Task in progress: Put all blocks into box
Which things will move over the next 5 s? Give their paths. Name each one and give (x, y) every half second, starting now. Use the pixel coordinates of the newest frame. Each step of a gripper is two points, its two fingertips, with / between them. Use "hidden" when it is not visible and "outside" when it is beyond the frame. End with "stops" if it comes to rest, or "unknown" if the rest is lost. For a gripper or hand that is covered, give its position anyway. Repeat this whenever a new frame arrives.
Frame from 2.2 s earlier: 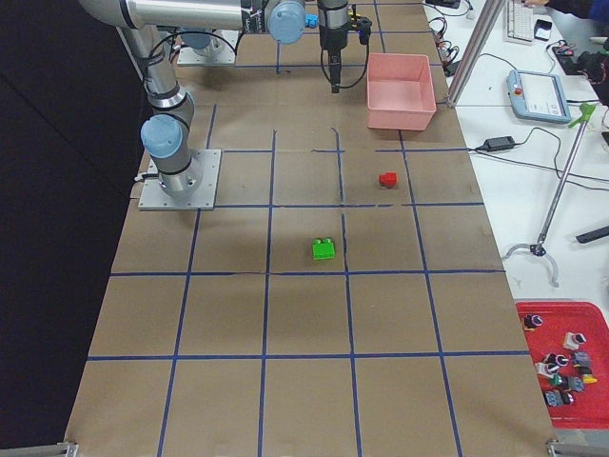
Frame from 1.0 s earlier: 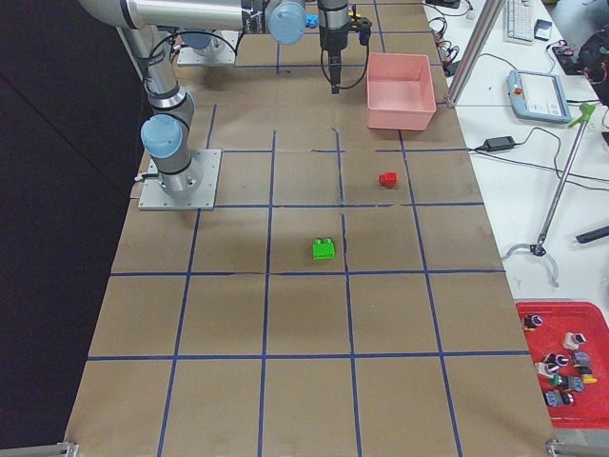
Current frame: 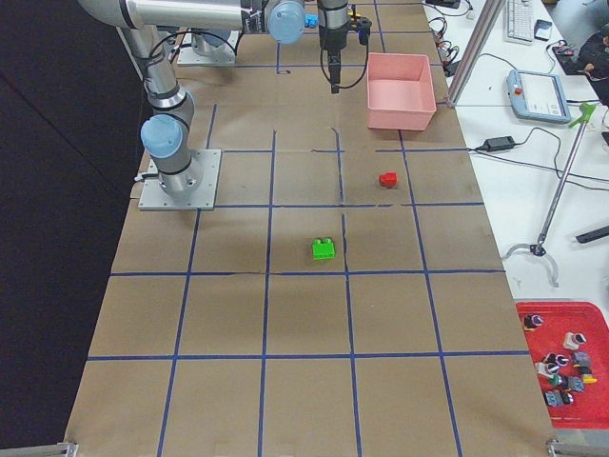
blue block: (307, 20) (307, 20) (307, 20) hidden hidden hidden hidden (307, 20) (312, 11) (320, 2) (351, 7)
robot's left gripper: outside outside outside (315, 1)/(308, 10) (316, 13)/(310, 22) (315, 19)/(310, 28) (314, 20)/(308, 29) (313, 21)/(309, 28) (313, 16)/(309, 23) (324, 0)/(320, 8) outside
robot's right gripper: (335, 76)/(336, 93) (335, 77)/(335, 94) (335, 77)/(335, 94) (338, 81)/(340, 99) (338, 95)/(342, 117) (326, 131)/(333, 156) (333, 185)/(341, 211) (331, 220)/(337, 247) (329, 231)/(332, 257) (325, 229)/(326, 255) (324, 232)/(325, 257)

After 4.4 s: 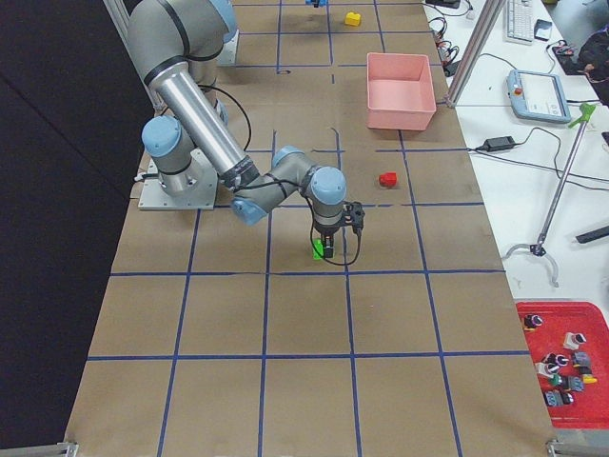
green block: (324, 248) (324, 248) (324, 248) (323, 249) (323, 249) (338, 238) (364, 219) (387, 169) (407, 92) (412, 71) (410, 76)
blue block: (316, 1) (347, 6) (378, 11) (393, 30) (397, 57) (399, 74) (399, 82) stops
robot's left gripper: (321, 2)/(318, 10) outside (380, 5)/(382, 12) (406, 36)/(409, 43) (404, 67)/(407, 74) (404, 66)/(407, 75) (403, 41)/(408, 52) (394, 6)/(401, 17) outside outside outside/(363, 9)
robot's right gripper: (326, 229)/(327, 255) (324, 231)/(325, 256) (324, 235)/(326, 260) (323, 236)/(325, 261) (321, 236)/(325, 260) (318, 245)/(320, 262) (348, 229)/(352, 246) (400, 150)/(411, 163) (408, 78)/(419, 90) (409, 61)/(419, 72) (406, 57)/(420, 72)

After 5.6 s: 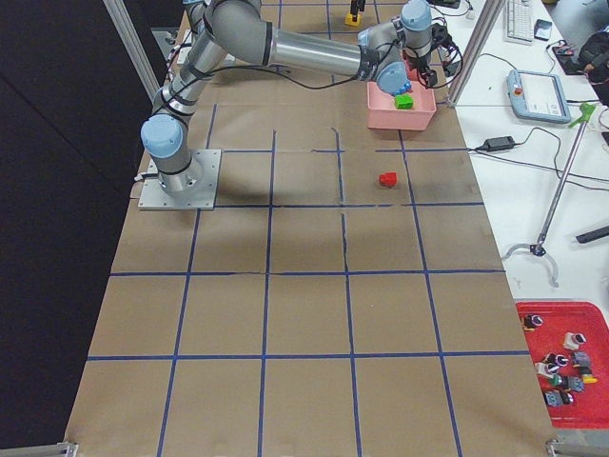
red block: (387, 179) (387, 179) (387, 179) (387, 179) (387, 179) (387, 179) (387, 179) (391, 175) (397, 167) (402, 147) (406, 123)
yellow block: (353, 19) (353, 19) (353, 19) (353, 19) (353, 19) (358, 10) (373, 3) (390, 16) (403, 47) (403, 67) (399, 85)
robot's left gripper: (362, 13)/(356, 22) (357, 15)/(351, 24) (357, 14)/(352, 22) (357, 16)/(354, 22) (358, 16)/(354, 22) (360, 11)/(357, 17) outside/(372, 4) (395, 4)/(396, 10) (404, 42)/(407, 49) (403, 55)/(407, 63) (401, 35)/(406, 45)
robot's right gripper: (413, 71)/(428, 87) (419, 103)/(430, 122) (408, 140)/(414, 161) (398, 162)/(400, 181) (387, 168)/(388, 188) (388, 169)/(389, 189) (389, 172)/(390, 189) (389, 176)/(390, 185) (399, 166)/(400, 174) (406, 153)/(408, 161) (407, 126)/(411, 134)

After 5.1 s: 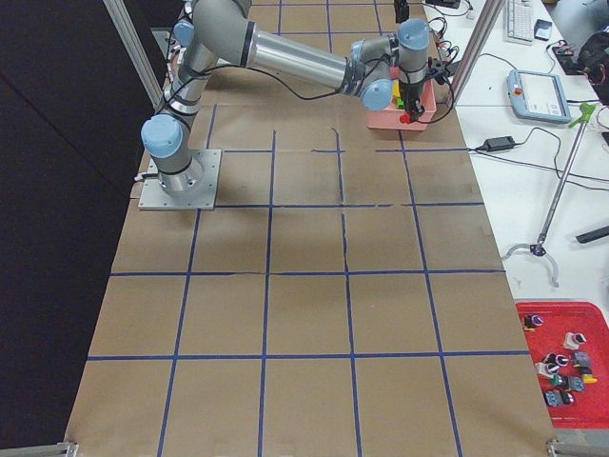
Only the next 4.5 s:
red block: (407, 118) (410, 94) (412, 70) hidden hidden hidden hidden hidden hidden hidden
robot's left gripper: (399, 25)/(403, 36) outside/(372, 2) outside outside outside outside outside stops
robot's right gripper: (409, 115)/(412, 122) (403, 77)/(406, 83) (412, 65)/(416, 75) (412, 57)/(421, 75) (411, 58)/(420, 75) (400, 61)/(407, 79) (363, 48)/(369, 68) (318, 50)/(321, 70) (306, 67)/(308, 84) (305, 64)/(306, 83)

